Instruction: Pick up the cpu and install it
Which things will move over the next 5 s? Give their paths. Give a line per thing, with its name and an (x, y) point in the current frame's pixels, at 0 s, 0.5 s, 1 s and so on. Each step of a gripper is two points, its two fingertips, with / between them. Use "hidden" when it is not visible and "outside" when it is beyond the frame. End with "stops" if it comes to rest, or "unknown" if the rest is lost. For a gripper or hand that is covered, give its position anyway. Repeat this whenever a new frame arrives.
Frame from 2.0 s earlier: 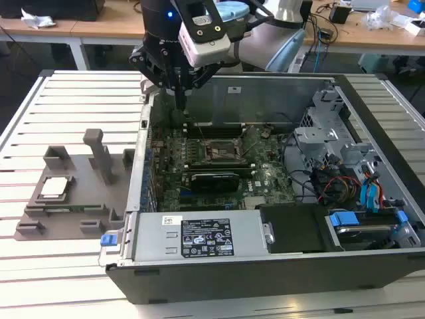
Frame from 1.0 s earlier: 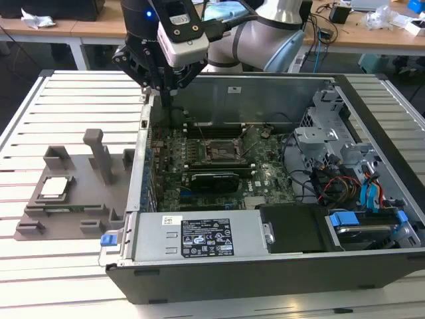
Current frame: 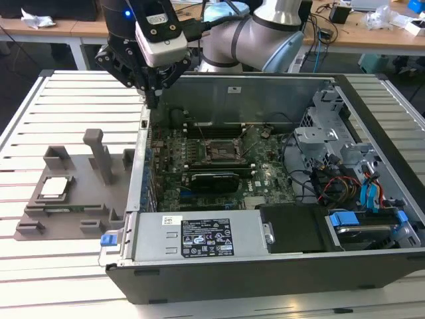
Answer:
gripper: (154, 118)/(154, 118) (146, 118)/(146, 118) (140, 118)/(139, 118) (133, 118)/(132, 118) (126, 119)/(126, 119) (118, 119)/(117, 119) (112, 119)/(111, 119) (106, 119)/(106, 119) (101, 119)/(101, 119) (96, 119)/(95, 119) (88, 120)/(87, 120)

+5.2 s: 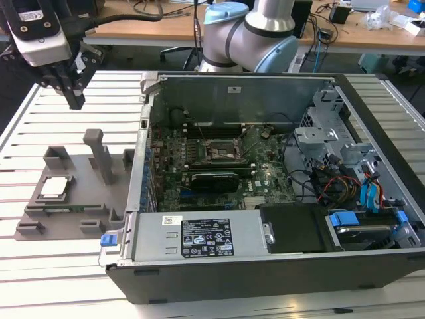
gripper: (86, 120)/(85, 120) (80, 120)/(79, 120) (75, 120)/(75, 120) (70, 120)/(70, 120) (65, 120)/(65, 120) (58, 121)/(57, 120) (50, 121)/(50, 121) (43, 121)/(42, 121) (33, 121)/(33, 121) (29, 121)/(28, 121) (29, 121)/(28, 121)

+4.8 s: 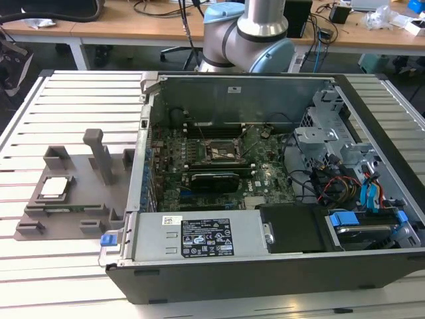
gripper: (29, 121)/(28, 121) (29, 121)/(28, 121) (29, 121)/(28, 121) (29, 121)/(28, 121) (31, 121)/(26, 121) (40, 121)/(15, 120) (43, 121)/(11, 120) (43, 124)/(10, 124) (44, 125)/(11, 127) (45, 128)/(13, 129) (46, 130)/(14, 131)

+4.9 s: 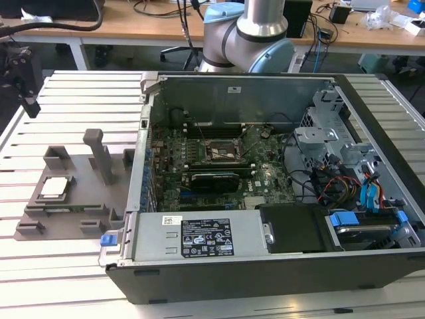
gripper: (46, 129)/(14, 131) (47, 131)/(15, 132) (48, 133)/(16, 134) (49, 134)/(17, 135) (49, 135)/(18, 136) (50, 136)/(19, 137) (51, 137)/(19, 138) (52, 139)/(21, 141) (53, 142)/(22, 143) (54, 143)/(24, 145) (55, 145)/(25, 146)

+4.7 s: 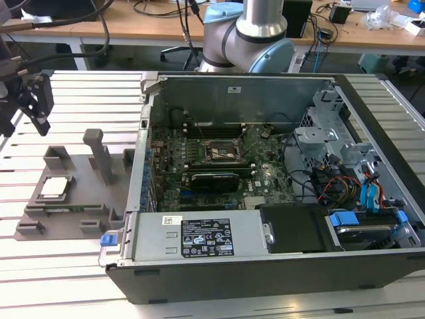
gripper: (55, 144)/(24, 145) (55, 145)/(25, 147) (56, 147)/(26, 148) (57, 148)/(27, 150) (57, 149)/(28, 150) (58, 150)/(28, 151) (59, 151)/(29, 153) (59, 153)/(30, 154) (60, 154)/(31, 155) stops

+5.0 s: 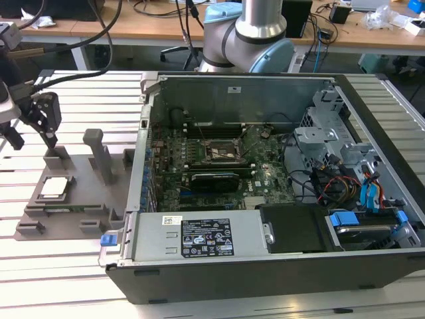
gripper: (61, 156)/(32, 157) (62, 157)/(33, 158) (63, 159)/(34, 160) (64, 161)/(36, 162) (65, 163)/(37, 164) (66, 164)/(38, 165) (66, 165)/(39, 166) (67, 167)/(40, 168) (68, 168)/(41, 169) stops

